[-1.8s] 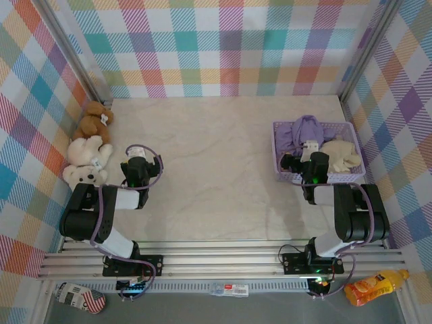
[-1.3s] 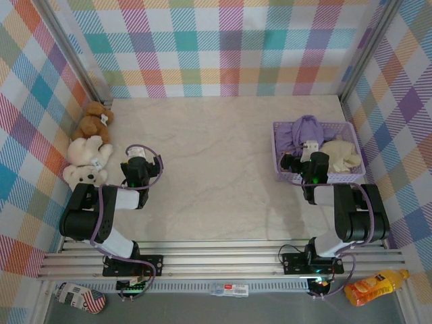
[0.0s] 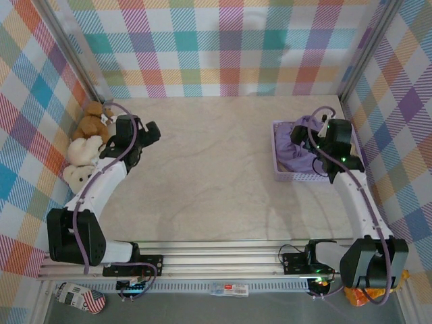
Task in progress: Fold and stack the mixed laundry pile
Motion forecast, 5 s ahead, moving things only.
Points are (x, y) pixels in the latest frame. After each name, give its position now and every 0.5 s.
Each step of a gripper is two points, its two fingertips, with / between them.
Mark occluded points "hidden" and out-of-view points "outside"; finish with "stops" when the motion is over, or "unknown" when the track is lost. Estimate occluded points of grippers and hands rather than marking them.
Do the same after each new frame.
purple t-shirt: (301, 143) (301, 143) (302, 143) (292, 127) (282, 111) (277, 101) (275, 93) (241, 126) (219, 162) (219, 170) (219, 169)
lilac plastic basket: (318, 151) (318, 151) (318, 151) (306, 134) (293, 116) (291, 113) stops
cream garment: (329, 157) (329, 157) (329, 157) (315, 136) (300, 115) (295, 111) stops
robot's left gripper: (130, 139)/(152, 129) (159, 157)/(180, 147) (163, 164)/(184, 156) (166, 157)/(187, 149) (163, 161)/(184, 152) (168, 163)/(189, 154) (166, 156)/(187, 146) (151, 151)/(171, 138) (143, 165)/(163, 151) (160, 186)/(179, 180) (172, 189)/(172, 189)
robot's right gripper: (296, 132)/(317, 140) (273, 152)/(289, 157) (271, 157)/(274, 157) (260, 127)/(262, 126) (259, 110)/(281, 108) (284, 116)/(291, 118) (281, 86)/(282, 86) (244, 55)/(244, 55) (233, 141)/(247, 145) (225, 196)/(240, 194) (230, 194)/(231, 194)

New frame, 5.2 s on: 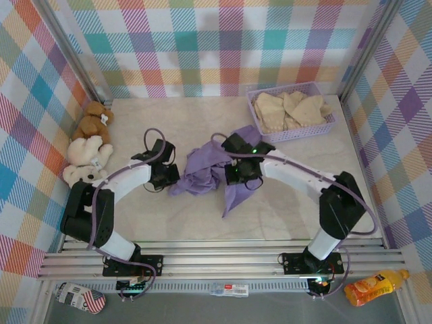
purple t-shirt: (219, 169) (213, 124) (205, 132) (201, 140) (203, 156) (203, 156) (203, 154) (204, 147) (204, 144) (204, 144) (201, 147)
robot's left gripper: (172, 181)/(173, 181) (143, 100)/(143, 100) (104, 79)/(104, 79) (118, 74)/(118, 74) (136, 116)/(154, 103) (154, 181)/(173, 170) (163, 181)/(167, 178) (164, 149)/(164, 149) (156, 162)/(176, 154) (160, 173)/(167, 169) (162, 173)/(162, 173)
robot's right gripper: (234, 178)/(234, 178) (244, 86)/(244, 86) (288, 70)/(289, 70) (272, 80)/(273, 80) (253, 113)/(270, 116) (251, 162)/(267, 166) (241, 166)/(251, 170) (244, 150)/(245, 150) (244, 149)/(256, 153) (248, 155)/(260, 160) (248, 157)/(260, 161)

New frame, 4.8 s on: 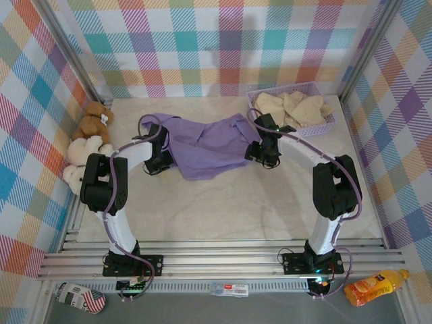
purple t-shirt: (204, 144) (198, 151) (196, 155) (198, 160) (199, 165) (199, 170) (197, 172) (193, 169) (193, 170) (194, 172) (199, 163)
robot's left gripper: (164, 169)/(164, 169) (154, 185)/(154, 185) (153, 199)/(153, 199) (149, 157)/(149, 157) (147, 192)/(147, 192) (145, 193)/(158, 185) (162, 159)/(167, 157) (175, 175)/(175, 175) (205, 182)/(207, 180) (172, 156)/(173, 156) (173, 169)/(173, 169)
robot's right gripper: (250, 158)/(263, 162) (225, 168)/(238, 170) (216, 183)/(224, 183) (237, 159)/(237, 159) (243, 180)/(250, 179) (242, 173)/(256, 172) (242, 178)/(254, 180) (232, 155)/(241, 158) (213, 137)/(227, 140) (223, 172)/(233, 173) (236, 174)/(243, 175)

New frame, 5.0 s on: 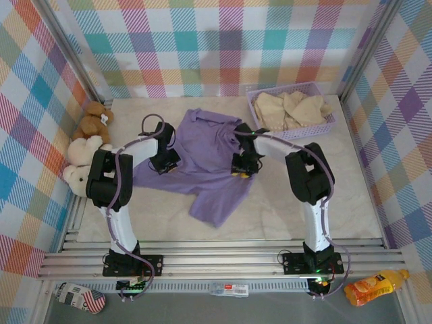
purple t-shirt: (199, 163) (205, 158) (207, 157) (207, 157) (208, 158) (208, 158) (208, 158) (207, 160) (206, 146) (200, 93) (204, 90)
lilac plastic basket: (291, 113) (297, 109) stops
robot's left gripper: (172, 169)/(173, 169) (177, 162)/(190, 154) (143, 192)/(155, 189) (144, 197)/(157, 193) (155, 194)/(155, 194) (107, 166)/(119, 158) (133, 200)/(147, 187) (141, 207)/(148, 201) (146, 187)/(146, 187) (115, 44)/(115, 44) (86, 40)/(86, 40)
robot's right gripper: (236, 174)/(242, 176) (245, 149)/(259, 151) (249, 195)/(264, 198) (251, 197)/(263, 200) (256, 197)/(263, 199) (261, 198)/(264, 199) (257, 196)/(270, 200) (265, 201)/(271, 203) (258, 187)/(259, 187) (272, 46)/(272, 47) (313, 32)/(314, 32)

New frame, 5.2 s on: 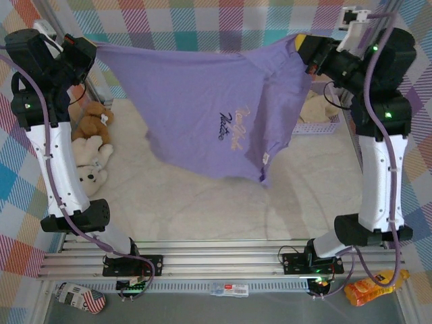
purple t-shirt: (209, 108) (192, 101) (201, 116) (195, 149) (196, 164) (201, 167) (204, 168) (199, 161) stops
robot's left gripper: (90, 44)/(90, 44) (60, 22)/(60, 22) (22, 23)/(22, 23) (87, 54)/(87, 54) (120, 106)/(127, 96) (135, 119)/(150, 103) (146, 172)/(162, 158) (144, 156)/(162, 144) (138, 164)/(157, 148) (147, 196)/(165, 178) (137, 201)/(156, 183)
robot's right gripper: (300, 37)/(300, 37) (316, 35)/(317, 35) (368, 50)/(368, 49) (286, 43)/(287, 43) (246, 66)/(254, 73) (249, 96)/(265, 106) (243, 156)/(263, 162) (254, 149)/(274, 156) (247, 191)/(268, 191) (255, 236)/(265, 235) (257, 239)/(266, 238)

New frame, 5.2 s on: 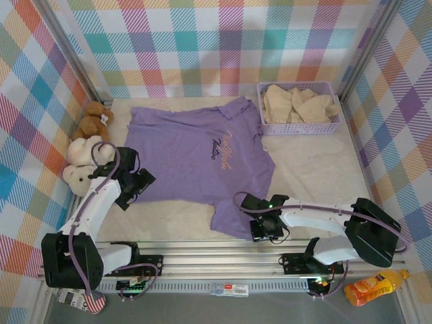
purple t-shirt: (198, 161) (198, 161) (198, 161) (196, 160) (194, 154) (190, 138) (190, 138) (190, 139) (196, 160) (201, 180) (200, 183)
robot's left gripper: (130, 201)/(148, 183) (119, 209)/(137, 191) (117, 210)/(134, 192) (125, 204)/(126, 202) (124, 182)/(124, 182) (121, 146)/(126, 139) (142, 146)/(158, 130) (152, 156)/(168, 143) (156, 183)/(173, 170) (154, 200)/(173, 185) (181, 185)/(186, 182)
robot's right gripper: (257, 238)/(265, 237) (250, 232)/(256, 232) (253, 225)/(253, 224) (257, 216)/(257, 216) (252, 176)/(253, 176) (236, 114)/(244, 117) (244, 137)/(257, 141) (252, 162)/(261, 166) (262, 179)/(271, 184) (277, 191)/(288, 197) (234, 195)/(246, 194)

